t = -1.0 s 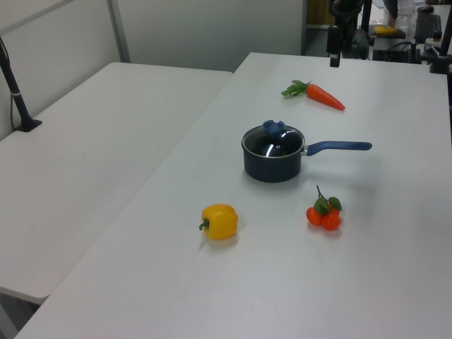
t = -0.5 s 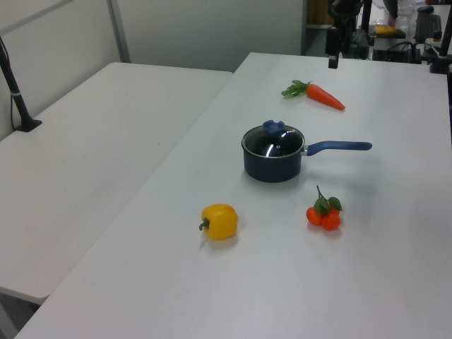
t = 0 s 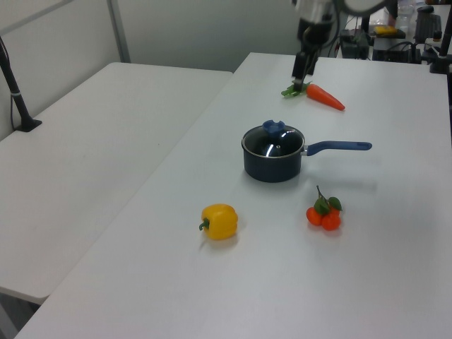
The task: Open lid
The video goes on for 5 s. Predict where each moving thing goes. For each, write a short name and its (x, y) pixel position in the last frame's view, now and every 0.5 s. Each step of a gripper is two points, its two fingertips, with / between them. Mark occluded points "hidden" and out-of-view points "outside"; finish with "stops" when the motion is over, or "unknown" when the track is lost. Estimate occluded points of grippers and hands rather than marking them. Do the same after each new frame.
glass lid with blue knob: (273, 140) (273, 140) (273, 140) (273, 140) (273, 140) (273, 140) (273, 140) (273, 140) (273, 137) (284, 115) (316, 105)
gripper: (313, 71)/(302, 85) (286, 111)/(277, 126) (283, 112)/(275, 128) (281, 118)/(275, 133) (279, 119)/(273, 133) (278, 119)/(272, 133) (278, 120)/(272, 133) (277, 123)/(272, 133) (277, 122)/(273, 133) (287, 100)/(281, 110) (320, 79)/(313, 88)

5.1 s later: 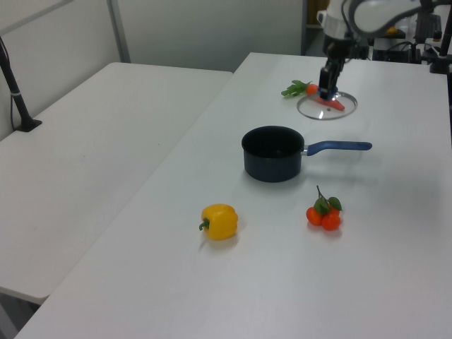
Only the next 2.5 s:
glass lid with blue knob: (327, 104) (330, 131) (328, 138) stops
gripper: (330, 86)/(323, 95) (336, 115)/(329, 124) (332, 123)/(326, 132) (332, 113)/(322, 127) (328, 80)/(318, 94) (344, 59)/(338, 74)

